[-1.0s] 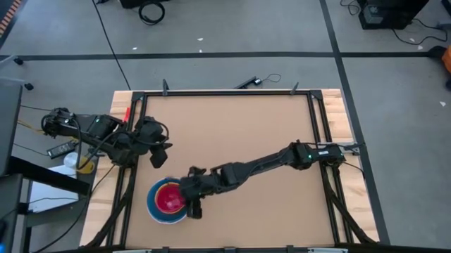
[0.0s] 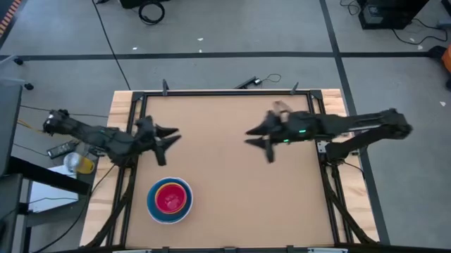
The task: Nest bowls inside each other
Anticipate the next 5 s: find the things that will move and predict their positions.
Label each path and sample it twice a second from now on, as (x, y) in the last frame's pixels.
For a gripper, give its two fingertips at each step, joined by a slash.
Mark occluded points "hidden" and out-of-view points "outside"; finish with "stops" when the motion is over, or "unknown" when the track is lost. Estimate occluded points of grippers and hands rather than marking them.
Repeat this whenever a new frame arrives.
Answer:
robot's left gripper: (177, 129)/(180, 135) (188, 112)/(190, 116) (177, 123)/(177, 123) (176, 133)/(176, 133) (178, 136)/(178, 136) (178, 138)/(178, 138) (178, 145)/(178, 145) stops
robot's right gripper: (243, 142)/(244, 134) (285, 111)/(285, 110) (284, 136)/(284, 135) (288, 139)/(288, 138) (285, 141)/(285, 141) (283, 145)/(283, 145) stops

